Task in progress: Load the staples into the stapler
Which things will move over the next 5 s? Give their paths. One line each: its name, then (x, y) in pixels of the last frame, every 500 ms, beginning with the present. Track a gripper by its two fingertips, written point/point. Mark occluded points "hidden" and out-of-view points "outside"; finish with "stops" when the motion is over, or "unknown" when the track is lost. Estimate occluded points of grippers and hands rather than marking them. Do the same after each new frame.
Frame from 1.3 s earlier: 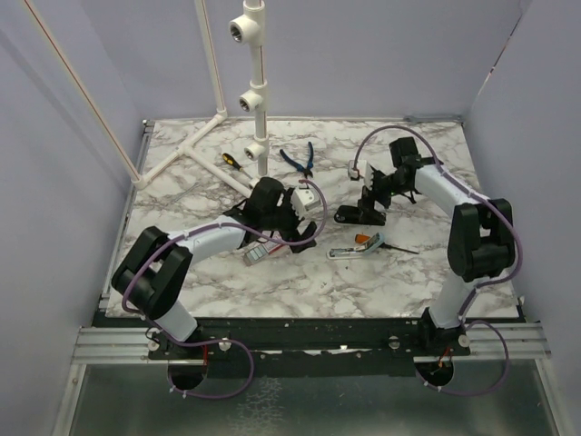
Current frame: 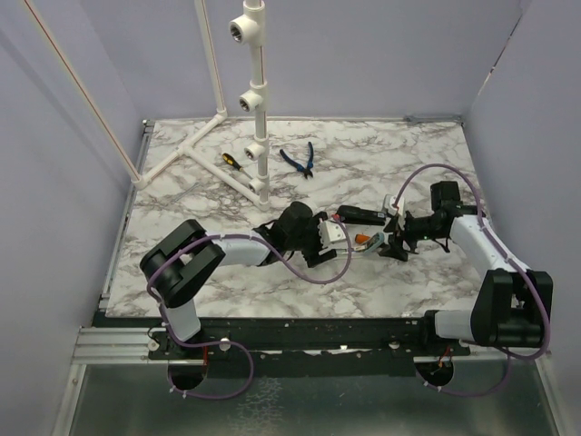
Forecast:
light blue stapler: (358, 248) (357, 247) (356, 247) (353, 246) (349, 245) (345, 244) (342, 243) (338, 241) (333, 240) stops
robot's left gripper: (326, 234)/(332, 258) (329, 241)/(333, 260) (330, 243)/(333, 260) (331, 247)/(333, 259) (327, 242)/(332, 265) (315, 239)/(321, 258) (326, 242)/(329, 255) (321, 239)/(326, 251) (321, 239)/(326, 251) (316, 232)/(325, 247) (316, 224)/(327, 238)
robot's right gripper: (380, 253)/(384, 231) (375, 250)/(376, 235) (370, 247)/(371, 238) (357, 247)/(357, 239) (353, 245)/(354, 237) (363, 238)/(363, 229) (363, 238)/(363, 230) (346, 238)/(347, 229) (344, 249)/(346, 234) (345, 256)/(347, 240) (342, 252)/(343, 244)

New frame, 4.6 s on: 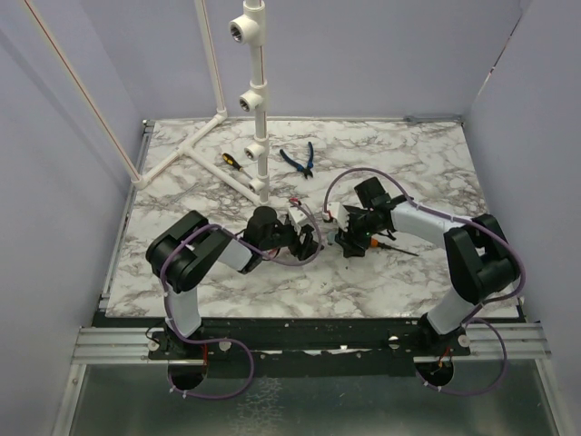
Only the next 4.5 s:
robot's left gripper: (315, 230)/(324, 246) (319, 226)/(329, 238) (327, 235)/(335, 235) (332, 237)/(336, 234) (331, 239)/(339, 234) (322, 230)/(332, 236) (296, 231)/(309, 249) (279, 219)/(294, 239) (230, 185)/(257, 202) (190, 159)/(224, 166)
robot's right gripper: (344, 255)/(346, 242) (342, 252)/(343, 245) (345, 250)/(346, 241) (343, 246)/(345, 237) (344, 245)/(345, 237) (345, 242)/(345, 235) (333, 242)/(332, 235) (334, 258)/(333, 235) (360, 204)/(381, 180) (373, 190)/(401, 171)

